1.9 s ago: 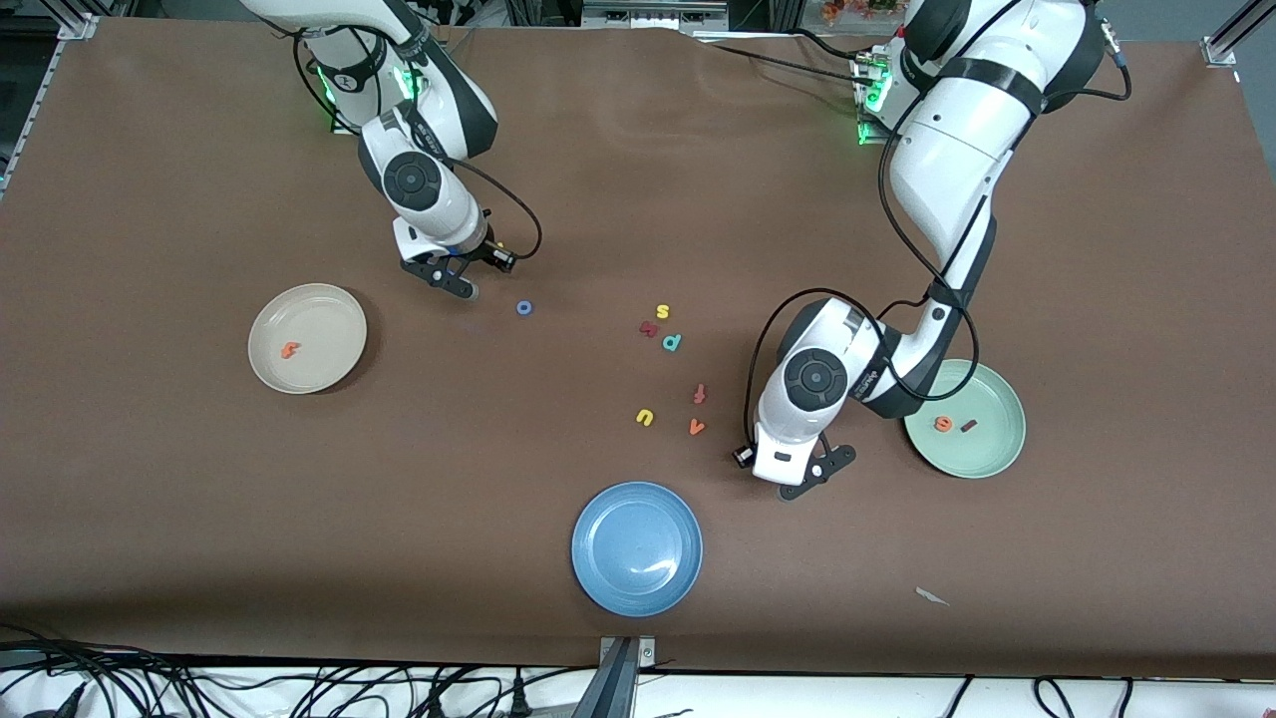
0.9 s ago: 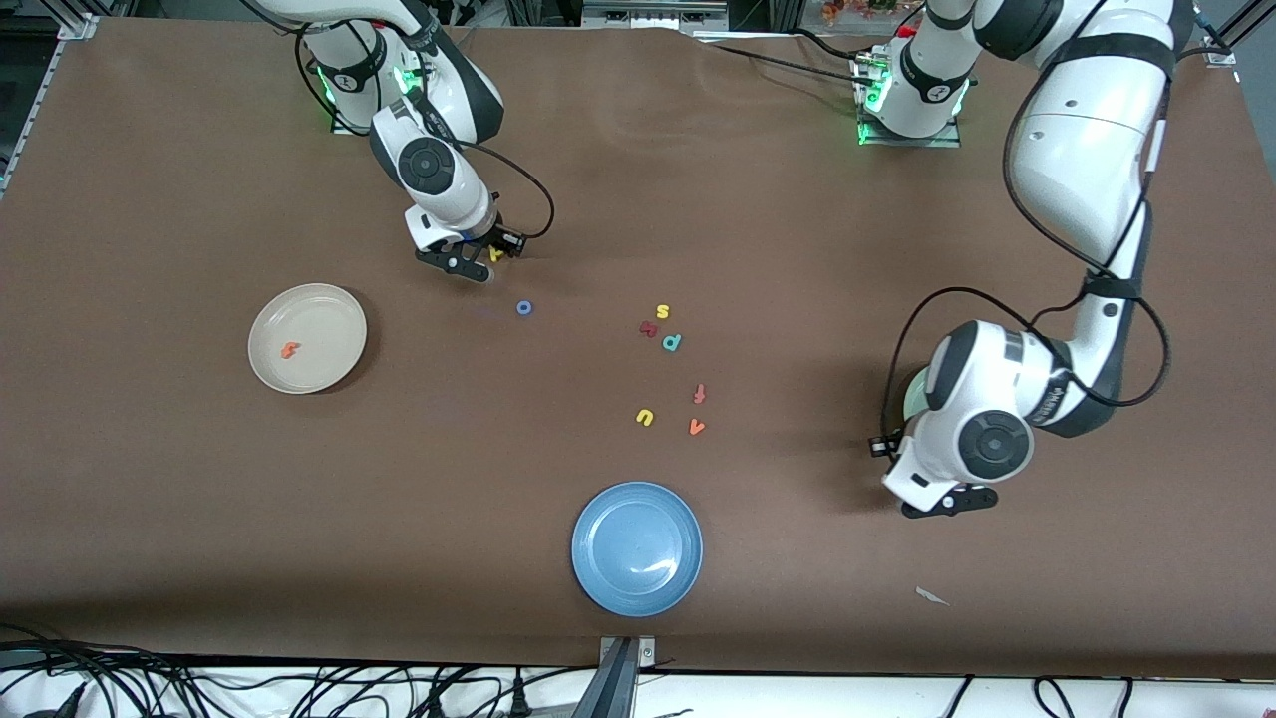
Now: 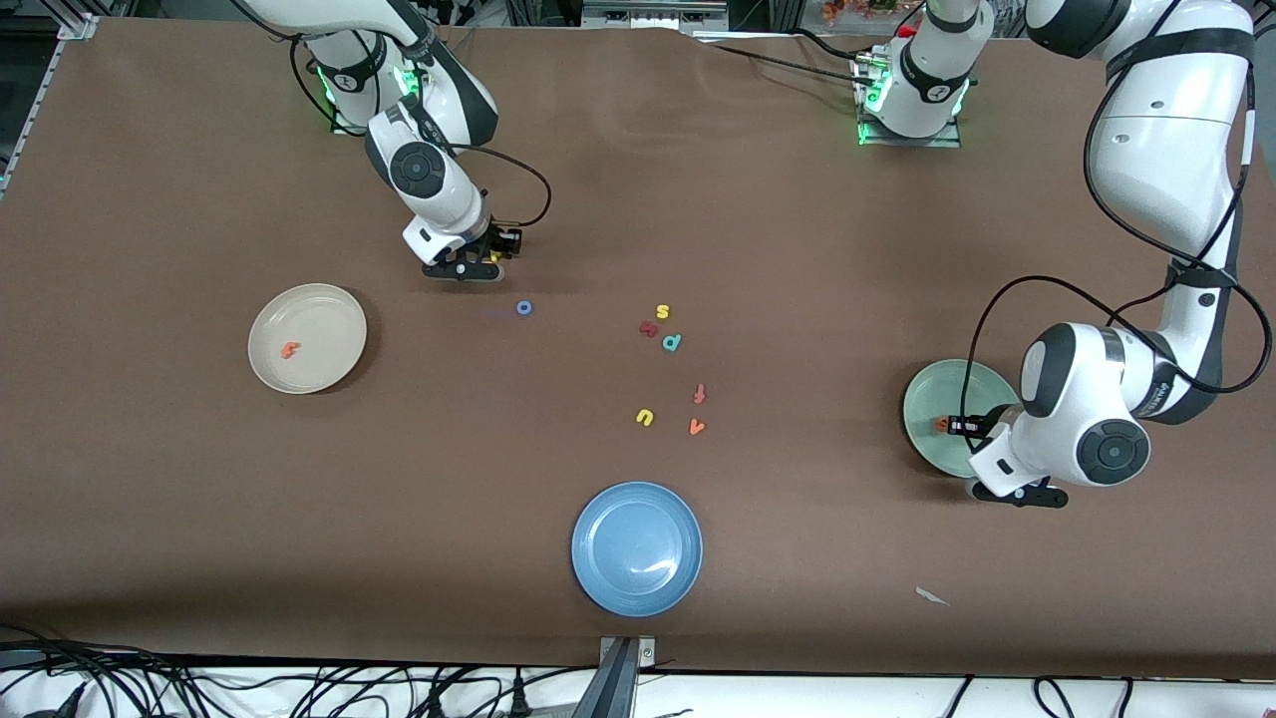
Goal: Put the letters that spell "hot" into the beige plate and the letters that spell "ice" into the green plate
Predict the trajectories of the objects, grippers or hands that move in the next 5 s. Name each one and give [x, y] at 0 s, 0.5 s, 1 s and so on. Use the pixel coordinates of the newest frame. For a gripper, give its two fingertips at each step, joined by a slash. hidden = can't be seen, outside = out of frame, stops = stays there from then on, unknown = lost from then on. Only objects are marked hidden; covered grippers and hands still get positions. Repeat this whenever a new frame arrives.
yellow letter h: [496, 249] [496, 249] [456, 258] [393, 274] hidden [307, 317] hidden [307, 317] stops
robot's left gripper: [957, 422]/[986, 425] [962, 419]/[1021, 424] [1004, 408]/[1065, 409] [1017, 392]/[1079, 391] [1034, 371]/[1099, 369] [1043, 299]/[1113, 298] [1076, 245]/[1152, 242] [1074, 231]/[1153, 230] [1080, 243]/[1160, 242] [1081, 255]/[1160, 253] [1079, 257]/[1157, 255]
robot's right gripper: [484, 253]/[509, 253] [487, 253]/[506, 253] [486, 251]/[499, 251] [394, 271]/[409, 272] [295, 307]/[310, 307] [286, 319]/[327, 319] [358, 316]/[413, 314] [464, 307]/[515, 307] [494, 309]/[543, 307] [503, 307]/[542, 305] [510, 306]/[542, 304]

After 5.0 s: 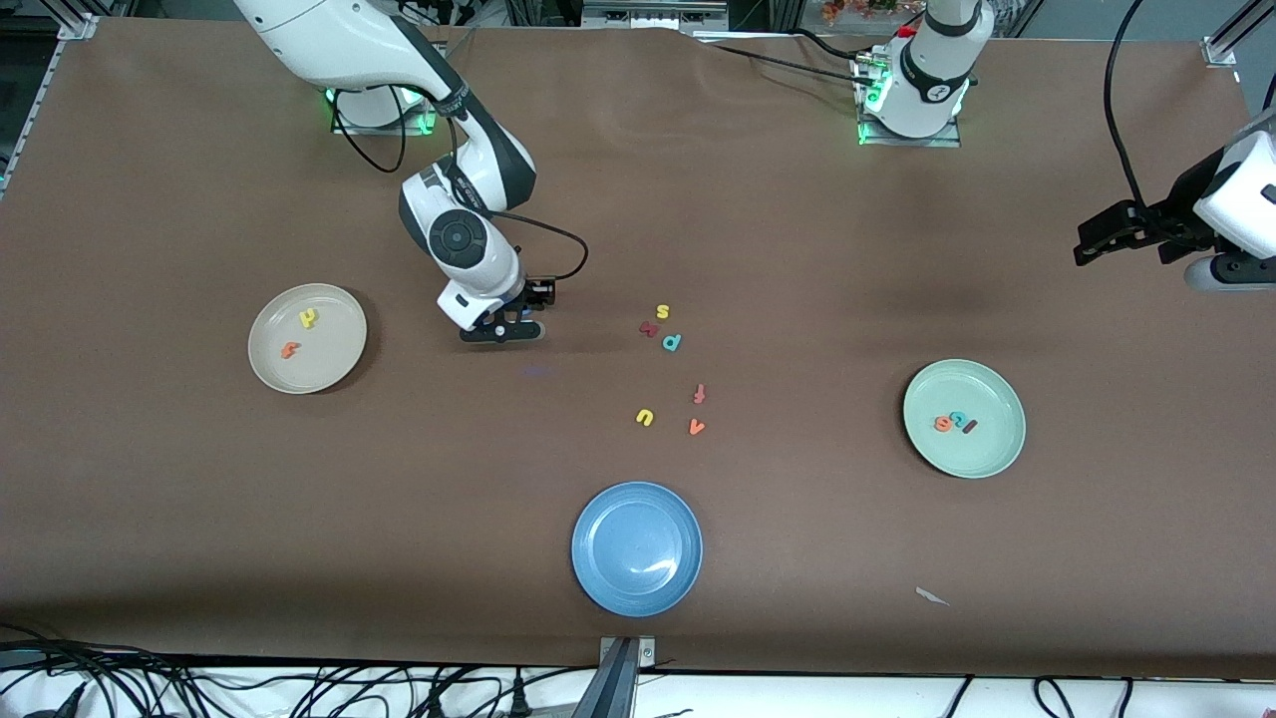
blue letter o: [524, 307] hidden hidden hidden hidden hidden hidden hidden [335, 347] stops
robot's right gripper: [510, 306]/[542, 304] [516, 307]/[537, 305] [519, 307]/[533, 306] [485, 312]/[500, 312] [357, 326]/[374, 326] [322, 337]/[338, 335] [303, 342]/[349, 338] [288, 345]/[343, 341] [224, 320]/[288, 317] [176, 302]/[246, 301] [173, 308]/[242, 312]

